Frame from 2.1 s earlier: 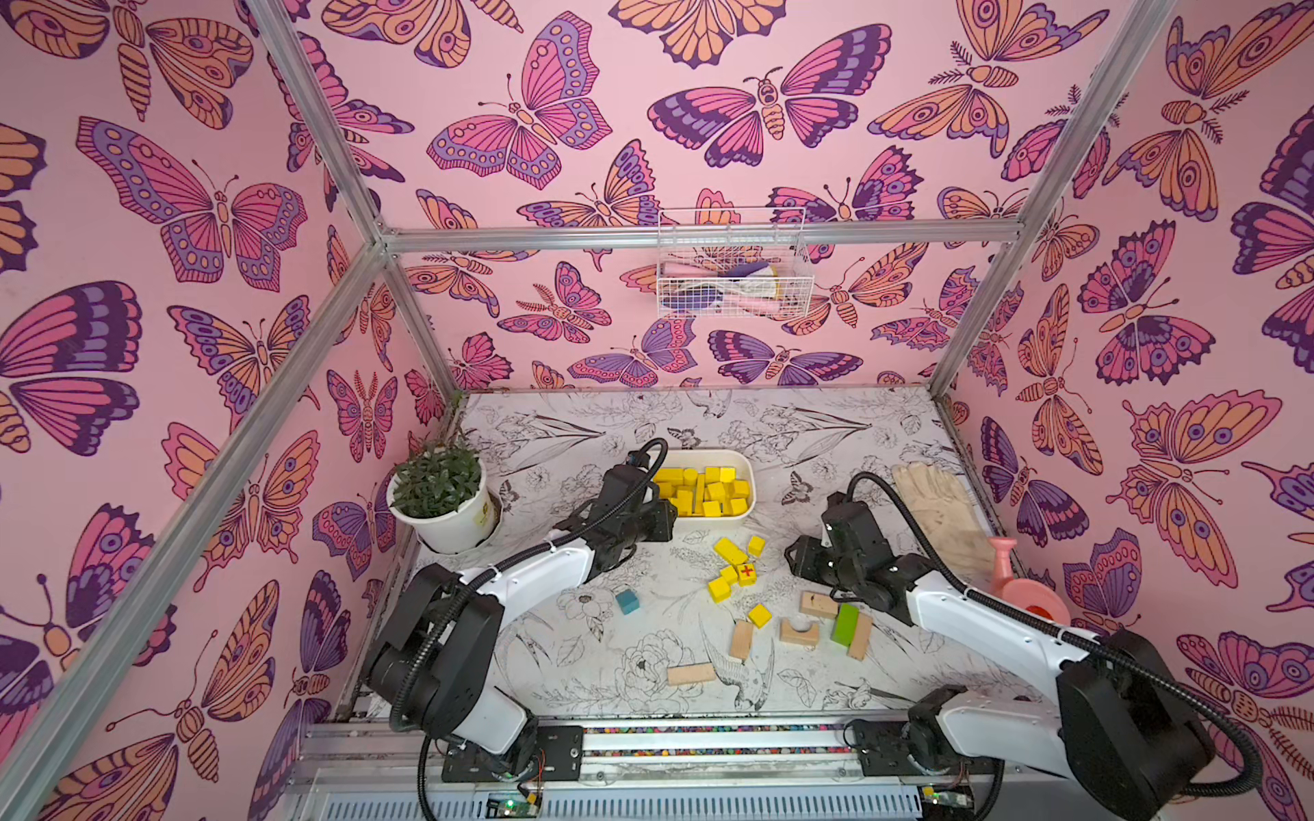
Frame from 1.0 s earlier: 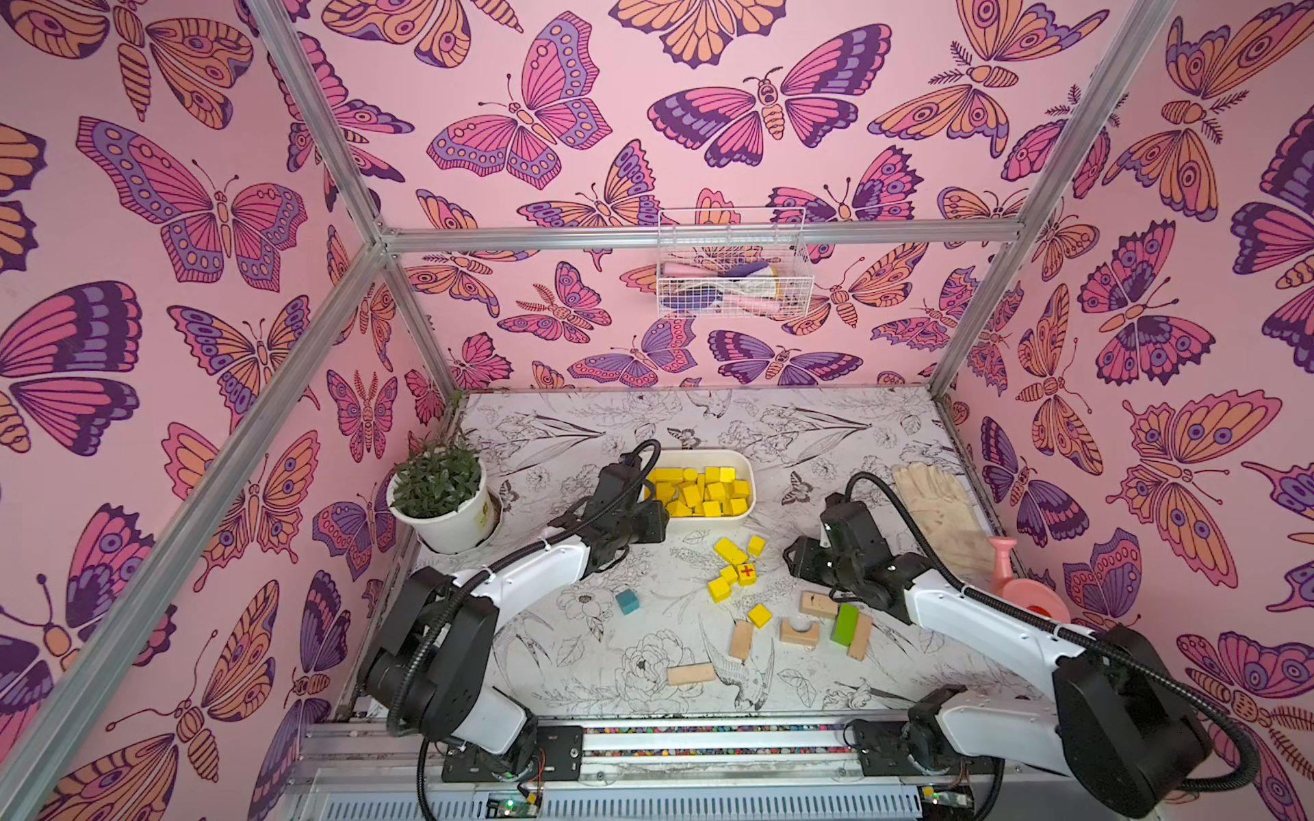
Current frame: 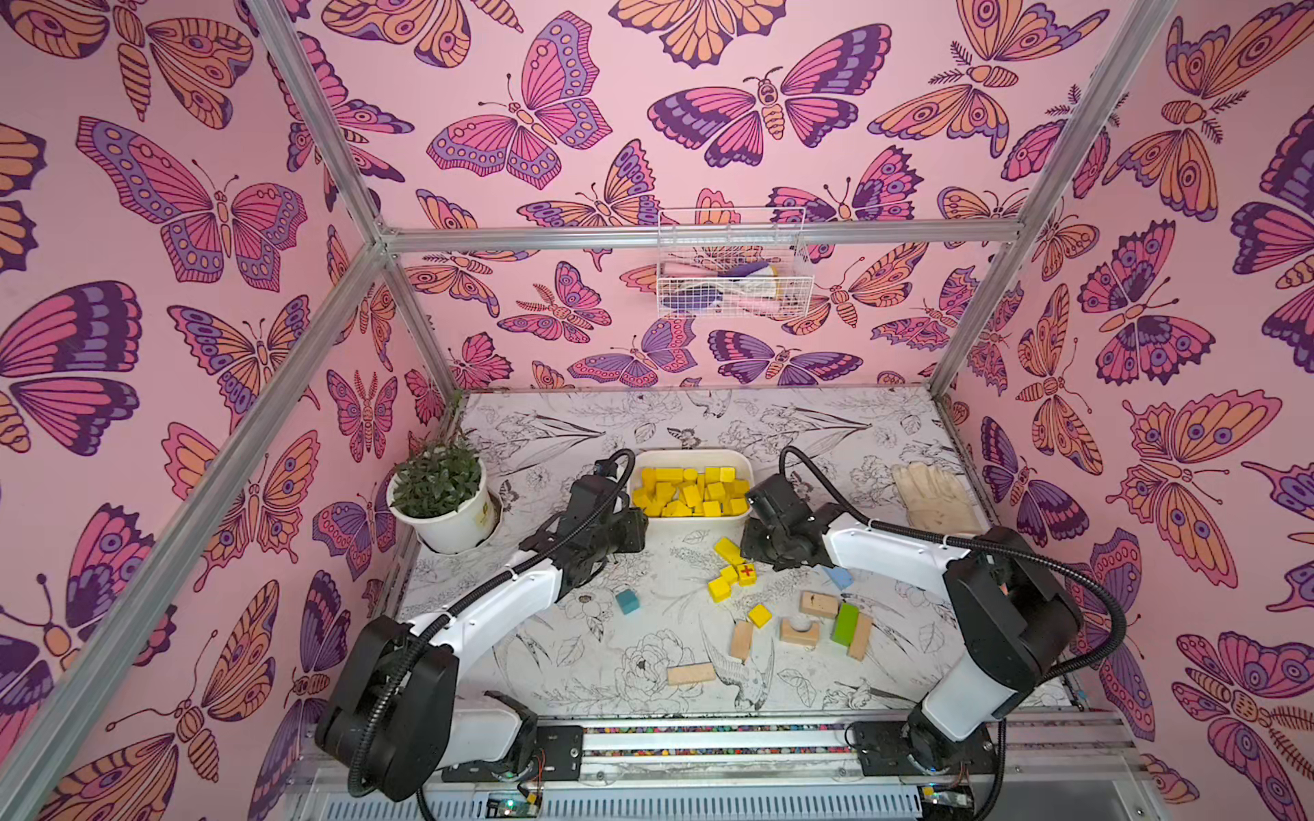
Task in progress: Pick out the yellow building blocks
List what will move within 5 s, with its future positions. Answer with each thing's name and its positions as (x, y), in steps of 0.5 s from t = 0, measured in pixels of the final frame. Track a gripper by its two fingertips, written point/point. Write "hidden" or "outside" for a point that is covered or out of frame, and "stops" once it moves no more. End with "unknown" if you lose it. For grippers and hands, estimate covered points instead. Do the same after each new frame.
robot's right gripper: (742, 544)/(765, 550) (752, 551)/(775, 557) (753, 549)/(772, 553) (750, 538)/(766, 542) (752, 542)/(764, 545) (771, 546)/(784, 548) (748, 499)/(761, 501) (708, 478)/(720, 479) (693, 476)/(704, 478) stops

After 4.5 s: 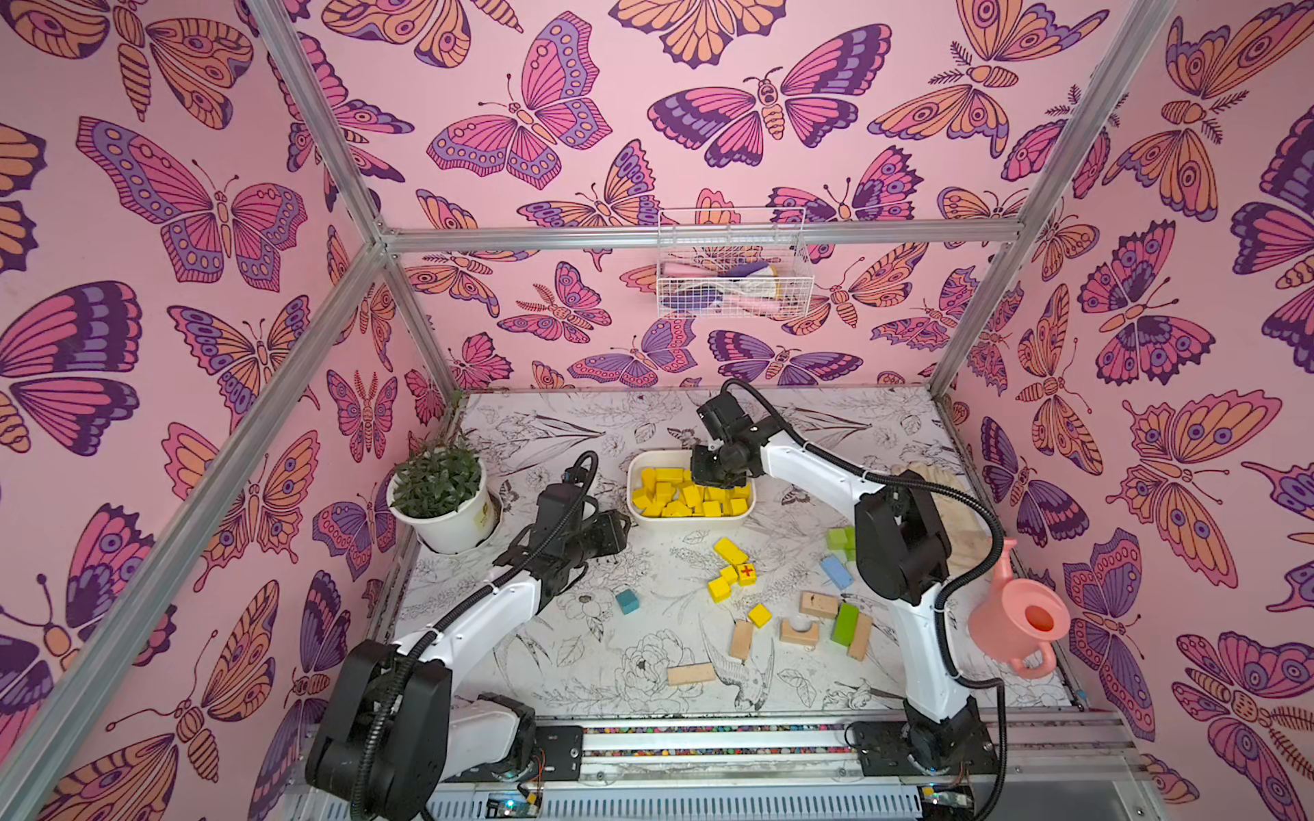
robot's left gripper: (610, 525)/(629, 521) (610, 524)/(630, 519) (610, 524)/(630, 520) (610, 524)/(630, 519) (639, 530)/(660, 532) (696, 531)/(720, 543) (717, 528)/(744, 543) (723, 538)/(749, 553) (724, 545)/(750, 560) (734, 546)/(758, 559) (744, 547)/(773, 565)
robot's right gripper: (692, 477)/(704, 478) (691, 477)/(706, 480) (694, 476)/(711, 478) (711, 483)/(728, 485) (772, 539)/(790, 540) (805, 570)/(824, 573) stops

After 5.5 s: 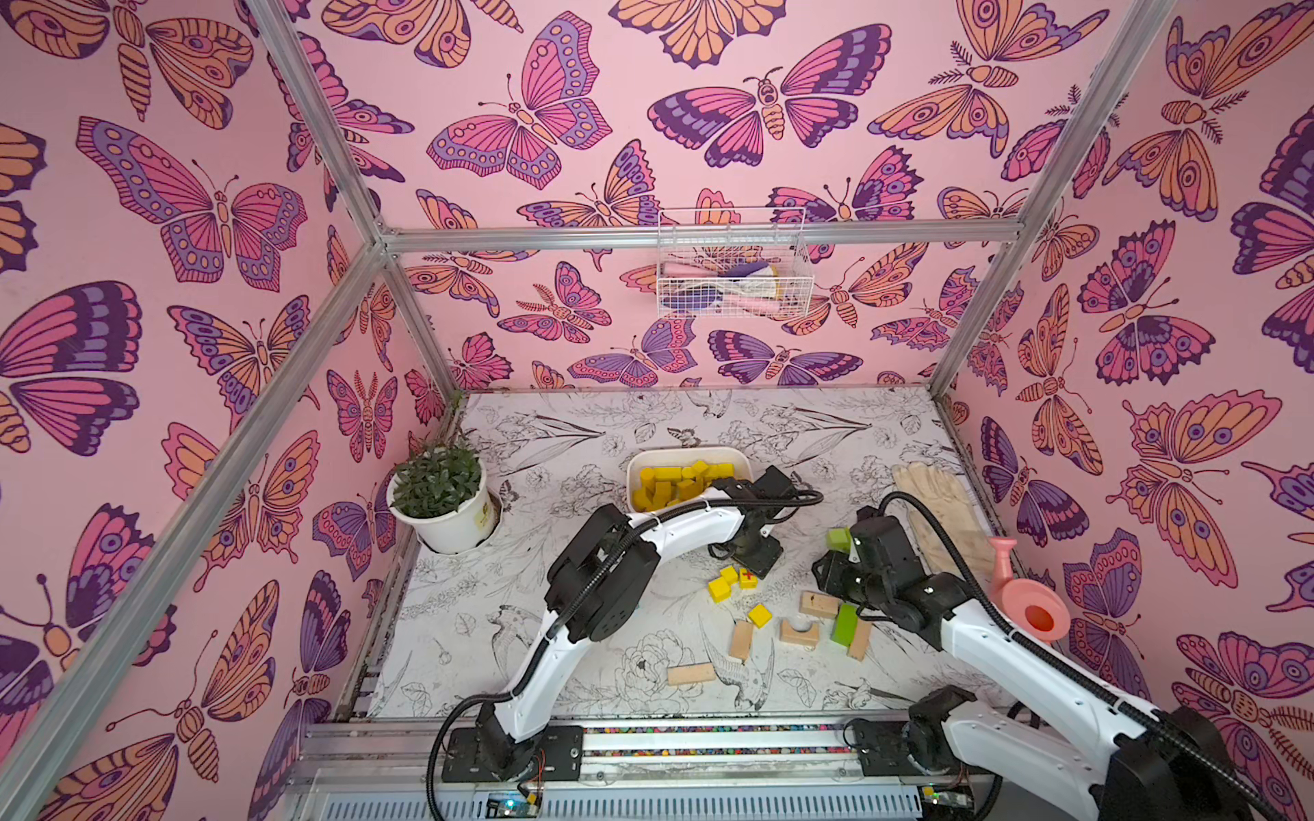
robot's left gripper: (739, 550)/(768, 571) (740, 554)/(765, 573) (730, 558)/(755, 576) (682, 511)/(710, 517) (673, 470)/(701, 471) (667, 465)/(694, 465) (664, 472)/(692, 472) (664, 470)/(694, 470) (661, 466)/(691, 466) (668, 525)/(699, 527) (693, 585)/(723, 589)

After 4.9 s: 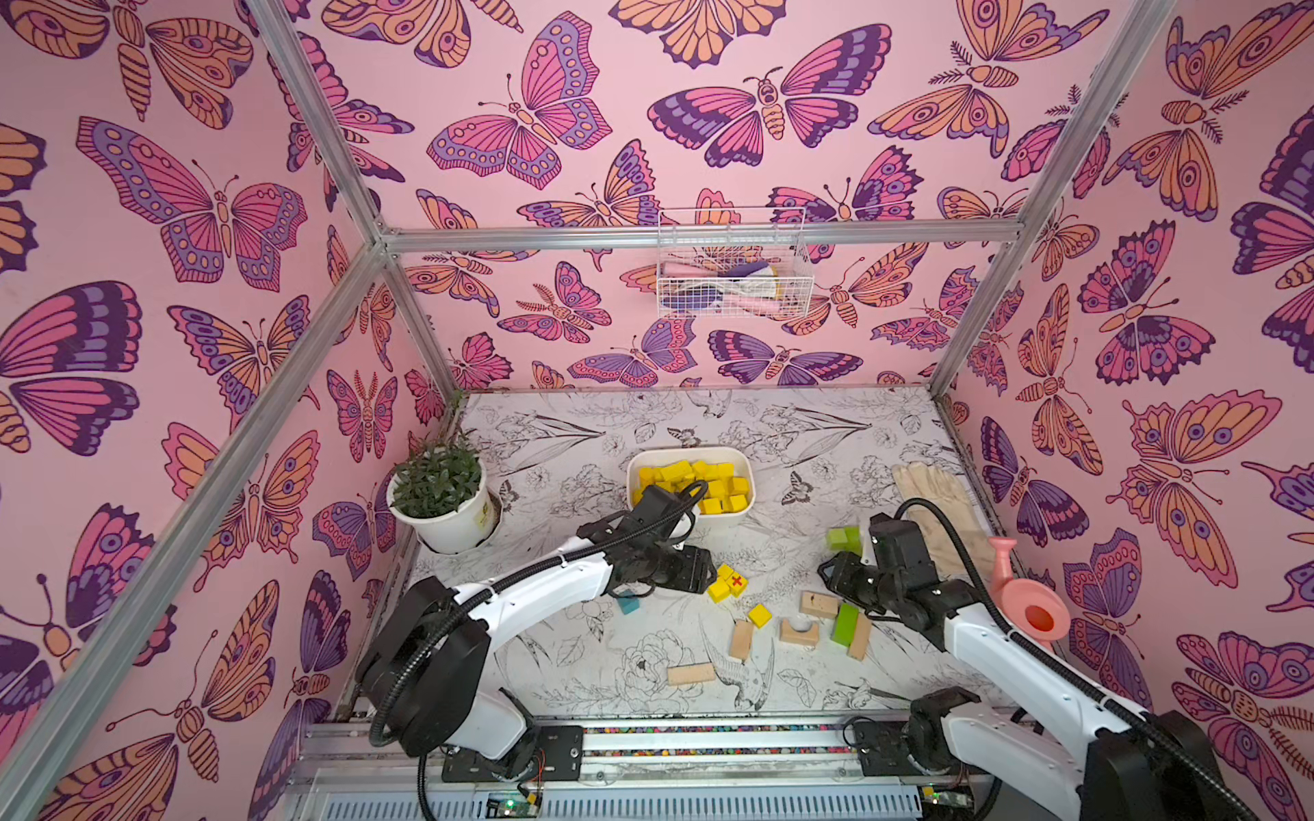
robot's left gripper: (687, 573)/(716, 578) (707, 610)/(737, 615) (710, 594)/(740, 601) (712, 586)/(740, 595) (710, 587)/(731, 594) (711, 584)/(729, 590) (692, 558)/(715, 565) (705, 581)/(733, 592) (703, 591)/(731, 602) (710, 590)/(727, 597) (707, 577)/(723, 583)

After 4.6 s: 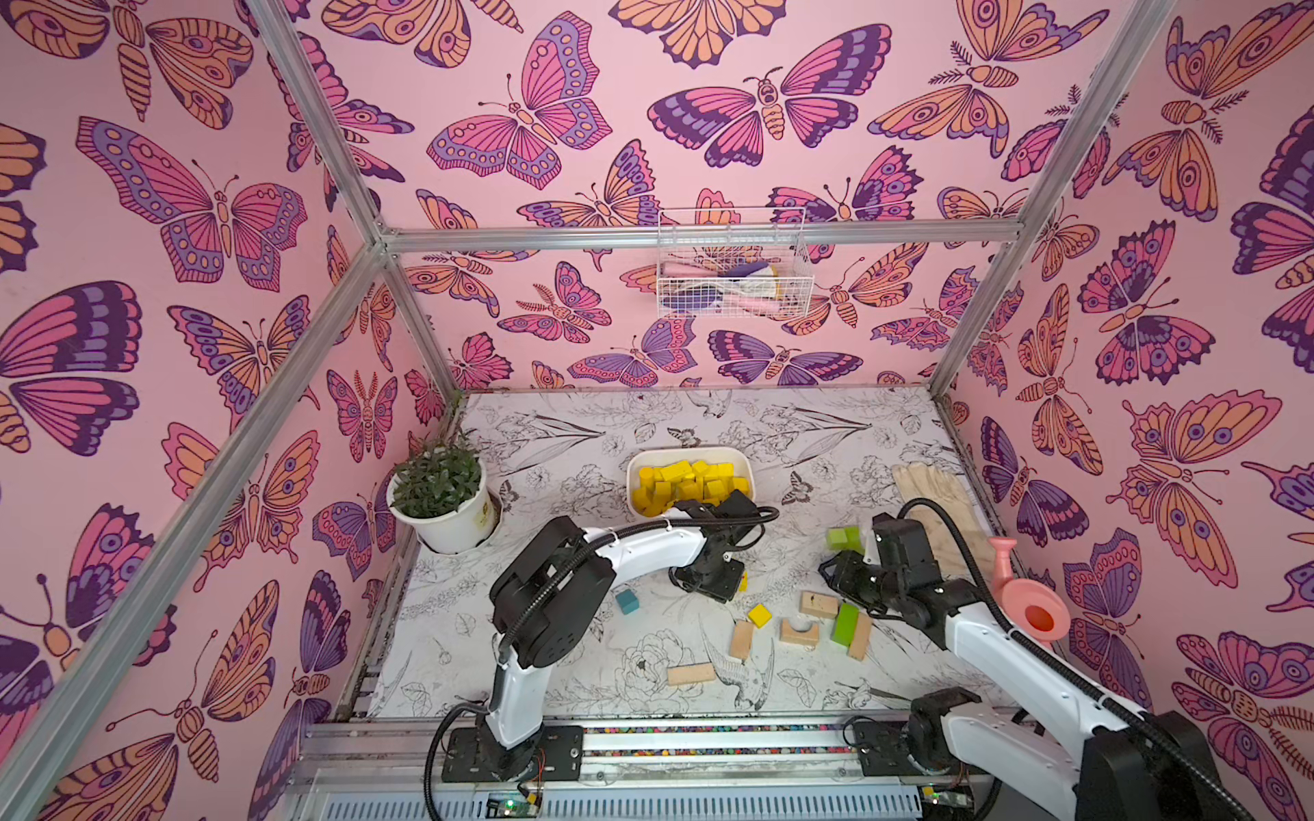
robot's left gripper: (710, 589)/(726, 596) (704, 563)/(719, 568) (677, 509)/(693, 510) (703, 478)/(719, 479) (714, 473)/(730, 473) (719, 468)/(736, 468) (716, 466)/(741, 466) (697, 483)/(725, 485) (641, 569)/(670, 570) stops
robot's right gripper: (820, 568)/(836, 578) (819, 568)/(835, 578) (818, 569)/(834, 578) (819, 569)/(835, 578) (819, 568)/(835, 578) (819, 567)/(834, 577) (820, 567)/(835, 577) (807, 570)/(822, 577) (749, 583)/(773, 586) (730, 577)/(756, 579) (737, 582)/(750, 583)

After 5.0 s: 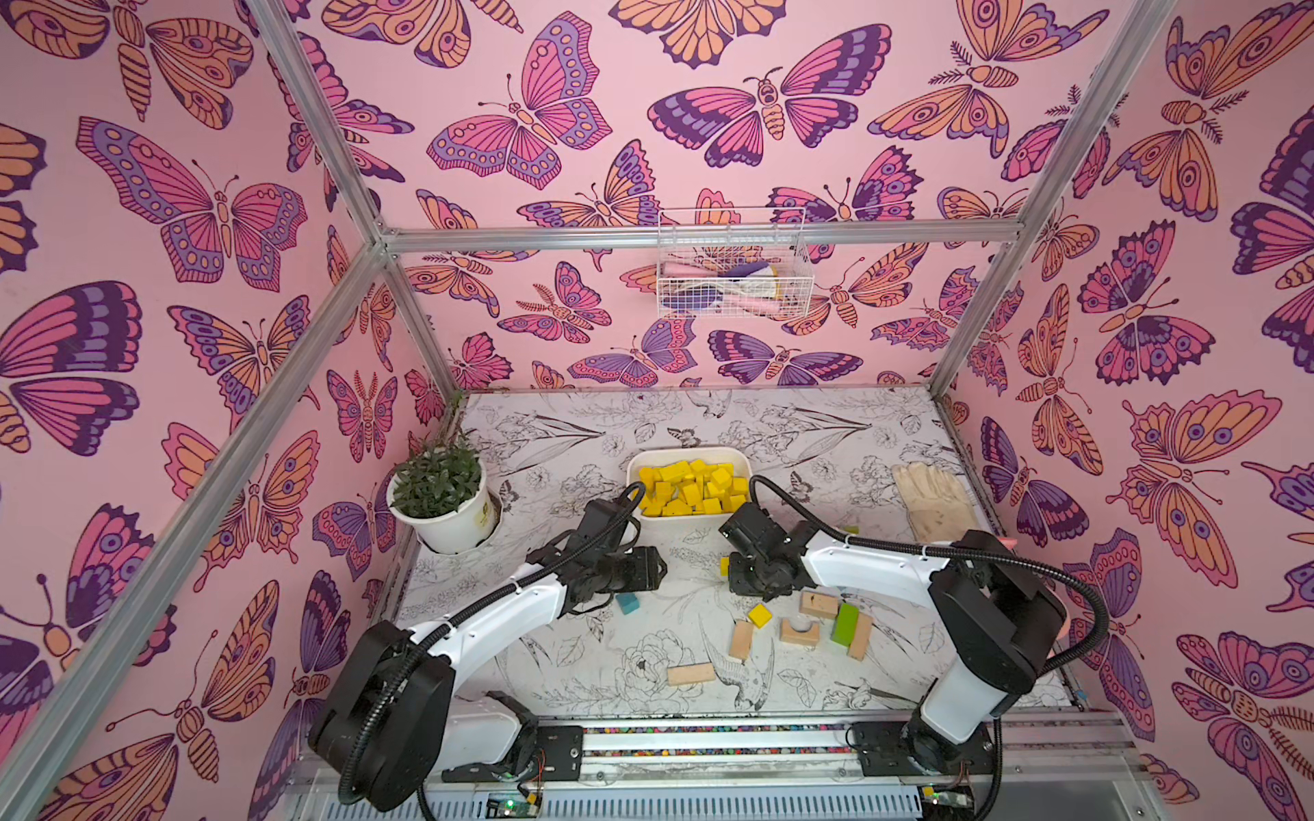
robot's right gripper: (737, 582)/(750, 583) (737, 548)/(751, 549) (719, 502)/(732, 502) (720, 483)/(733, 484) (718, 483)/(741, 485) (755, 507)/(780, 509) (753, 579)/(778, 578) (744, 606)/(768, 604) (744, 614)/(769, 612) (758, 612)/(783, 611) (759, 615)/(784, 614)

